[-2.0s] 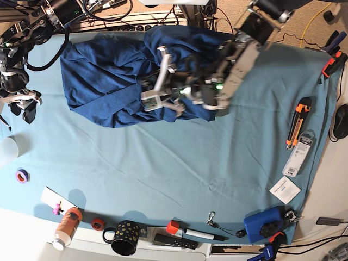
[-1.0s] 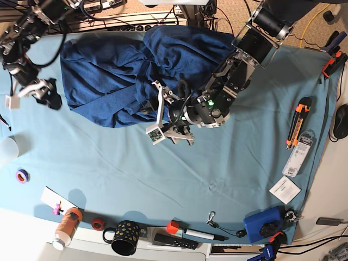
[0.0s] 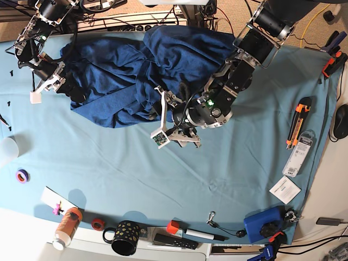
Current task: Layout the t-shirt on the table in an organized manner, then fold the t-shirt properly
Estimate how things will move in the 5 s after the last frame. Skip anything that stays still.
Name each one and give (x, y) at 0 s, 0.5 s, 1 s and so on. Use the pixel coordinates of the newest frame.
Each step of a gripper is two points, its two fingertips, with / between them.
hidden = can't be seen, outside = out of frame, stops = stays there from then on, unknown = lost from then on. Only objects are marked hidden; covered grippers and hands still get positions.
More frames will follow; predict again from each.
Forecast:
dark blue t-shirt: (147, 76) (148, 76) (148, 76) (153, 75) (165, 74) (177, 73) (193, 72) (216, 71) (214, 71) stops
robot's left gripper: (162, 136)/(150, 120) (167, 145)/(154, 128) (167, 145)/(154, 128) (168, 145)/(154, 129) (223, 158)/(211, 152) (246, 106)/(240, 103) (245, 100)/(240, 98) (245, 100)/(240, 98) (245, 102)/(240, 99) (245, 108)/(239, 105) (259, 117)/(253, 114)
robot's right gripper: (89, 95)/(84, 91) (88, 94)/(83, 91) (69, 88)/(61, 84) (99, 91)/(91, 88) (99, 89)/(99, 89) (129, 96)/(129, 96) (228, 64)/(227, 65) (233, 53)/(232, 54) (241, 71)/(237, 79) (244, 99)/(240, 110) (216, 127)/(210, 135)

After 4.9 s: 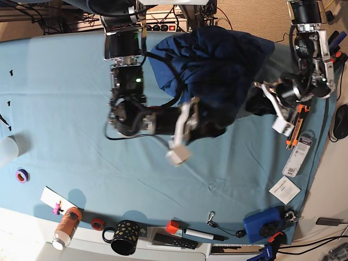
dark blue t-shirt: (213, 71) (213, 71) (213, 71) (213, 71) (213, 71) (215, 71) (221, 72) (222, 72) stops
robot's right gripper: (229, 115)/(223, 125) (180, 107)/(176, 111) (173, 66)/(165, 72) (160, 73)/(149, 79) (167, 74)/(157, 78) (173, 83)/(172, 83) (229, 43)/(229, 43) (263, 34)/(263, 35) (254, 38)/(253, 39) (252, 44)/(252, 45) (260, 50)/(260, 51)

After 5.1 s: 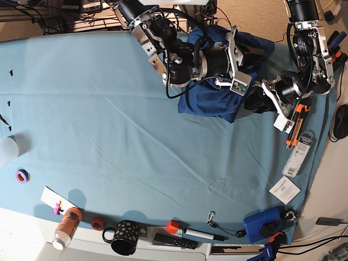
dark blue t-shirt: (223, 70) (223, 69) (223, 69) (223, 68) (224, 67) (221, 69) (214, 77) (212, 78) (190, 87) (175, 89) (153, 89)
robot's left gripper: (254, 114)/(248, 111) (254, 114)/(248, 111) (254, 114)/(248, 111) (255, 114)/(247, 111) (255, 114)/(247, 111) (255, 114)/(247, 111) (255, 116)/(247, 113) (257, 127)/(248, 124) stops
robot's right gripper: (263, 50)/(263, 51) (268, 43)/(263, 62) (216, 129)/(203, 140) (221, 102)/(212, 106) (226, 88)/(217, 94) (216, 95)/(215, 96) (192, 112)/(191, 112) (186, 113)/(185, 114) (153, 126)/(152, 125) (130, 119)/(129, 119) (103, 113)/(101, 113)

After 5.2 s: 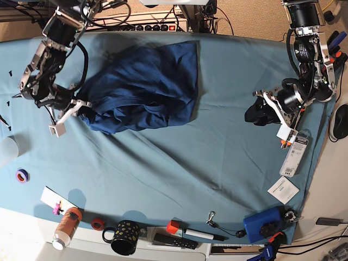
dark blue t-shirt: (144, 89) (129, 83) (86, 77) (75, 75) (66, 74) stops
robot's left gripper: (256, 127)/(248, 123) (256, 127)/(248, 123) (255, 126)/(248, 123) (255, 126)/(248, 123) (255, 126)/(248, 123) (255, 126)/(247, 123) (254, 127)/(246, 124) (216, 107)/(215, 107) (199, 94)/(198, 94) stops
robot's right gripper: (96, 108)/(94, 108) (80, 88)/(78, 88) (36, 84)/(34, 83) (26, 81)/(24, 81) (18, 81)/(16, 80) (14, 84)/(3, 80) (33, 106)/(33, 106) (50, 96)/(50, 96) (56, 68)/(56, 68) (56, 67)/(56, 67) (49, 86)/(49, 86)

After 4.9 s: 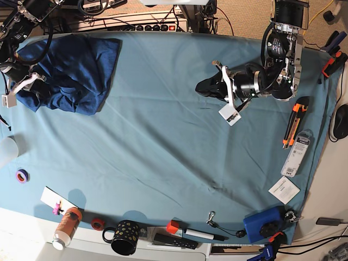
dark blue t-shirt: (66, 74) (65, 75) (58, 77) (58, 77) (58, 77) (58, 77) (58, 77) (58, 77) (59, 79) stops
robot's left gripper: (199, 94)/(198, 94) (199, 94)/(198, 94) (199, 93)/(198, 93) (199, 93)/(199, 93) (198, 98)/(198, 98) (130, 92)/(130, 91) (99, 82)/(98, 81) (97, 87)/(97, 86) (101, 85)/(101, 85) stops
robot's right gripper: (51, 92)/(51, 92) (39, 81)/(39, 81) (17, 103)/(17, 103) (24, 127)/(24, 127) (5, 91)/(5, 91) (1, 70)/(1, 70) (18, 56)/(17, 56) (16, 61)/(16, 61) (35, 66)/(35, 66) (30, 63)/(30, 63) (8, 90)/(8, 90)

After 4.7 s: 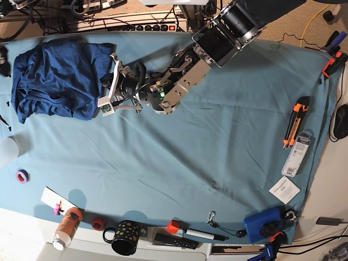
robot's left gripper: (102, 84)/(102, 84) (102, 84)/(102, 83) (103, 77)/(103, 77) (103, 76)/(103, 76) (103, 76)/(103, 76) (103, 76)/(103, 76) (104, 75)/(104, 75) (113, 77)/(113, 77) stops
robot's right gripper: (12, 72)/(12, 72) (25, 91)/(25, 91) (34, 77)/(34, 76) (31, 89)/(31, 88) (29, 90)/(29, 90) (42, 102)/(41, 102) (30, 134)/(30, 134) (51, 131)/(51, 131) (58, 111)/(58, 111) (56, 81)/(55, 81) (78, 79)/(78, 79)

